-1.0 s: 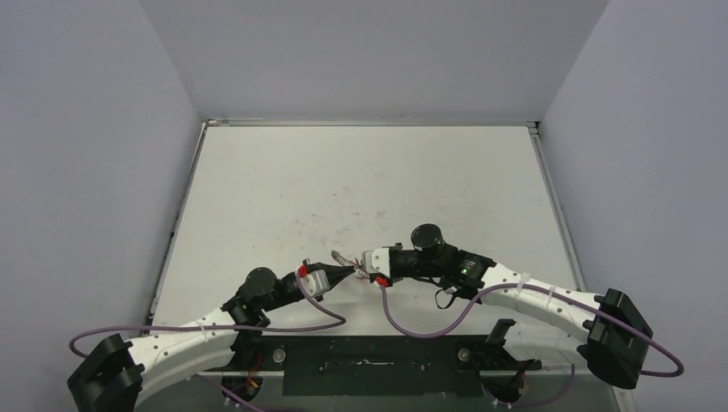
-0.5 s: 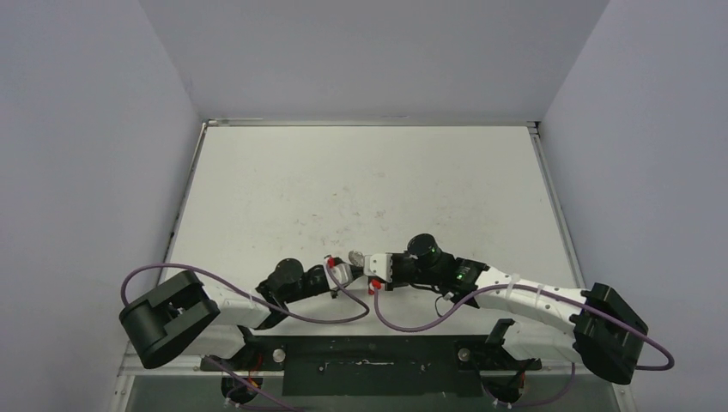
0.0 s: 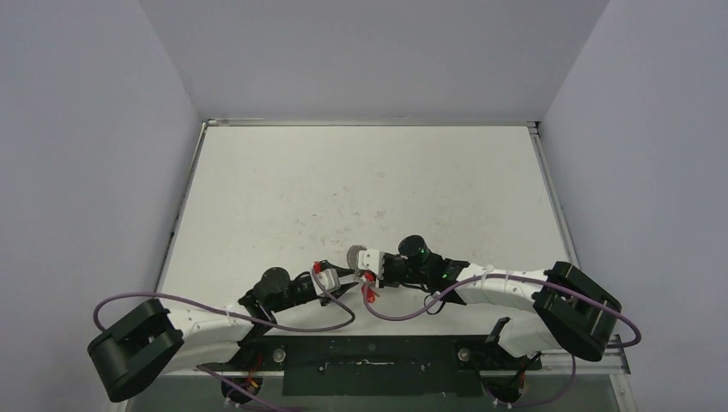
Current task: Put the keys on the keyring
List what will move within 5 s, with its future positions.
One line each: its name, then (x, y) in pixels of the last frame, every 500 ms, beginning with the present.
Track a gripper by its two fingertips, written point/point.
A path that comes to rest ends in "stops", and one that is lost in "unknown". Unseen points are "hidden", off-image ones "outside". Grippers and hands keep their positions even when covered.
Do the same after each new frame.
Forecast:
key with red tag: (370, 292) (369, 292) (369, 291) (369, 291) (368, 292) (365, 292) (362, 290) (358, 289) (354, 288) stops
robot's left gripper: (354, 270)/(358, 281) (337, 270)/(345, 286) (343, 272)/(347, 283) (352, 268)/(355, 279) (354, 268)/(357, 274) (356, 269)/(357, 271) (352, 266)/(353, 268) (350, 266)/(352, 268) (347, 265)/(349, 267) (345, 266)/(347, 268) (342, 262)/(343, 264)

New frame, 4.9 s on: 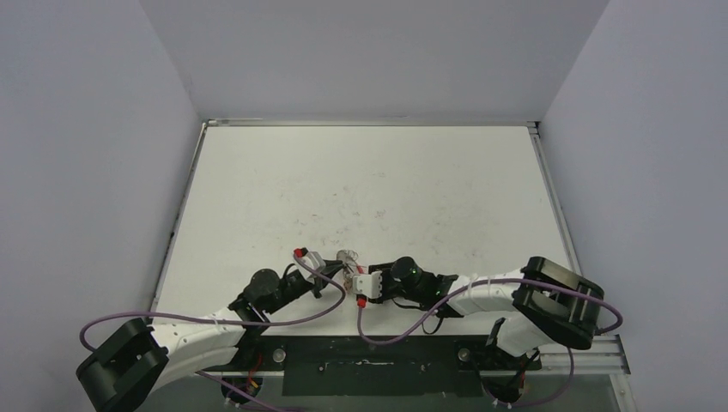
large metal keyring with red grip: (351, 269) (351, 272) (353, 274) (352, 275) (351, 275) (351, 275) (350, 273) (349, 270) (353, 260) (358, 247) (358, 247)
robot's left gripper: (342, 261)/(344, 263) (344, 267)/(345, 269) (345, 272)/(346, 274) (346, 273)/(347, 276) (346, 273)/(347, 276) (346, 274)/(347, 276) (345, 274)/(346, 276) (345, 271)/(346, 273) (349, 250)/(353, 255) (285, 195)/(313, 202) (242, 219)/(276, 218)
robot's right gripper: (375, 279)/(375, 266) (369, 256)/(373, 229) (360, 277)/(356, 265) (351, 278)/(349, 272) (350, 276)/(349, 271) (350, 277)/(349, 275) (349, 278)/(349, 262) (361, 267)/(364, 242) (375, 254)/(388, 221) (442, 210)/(475, 199) (467, 230)/(501, 227)

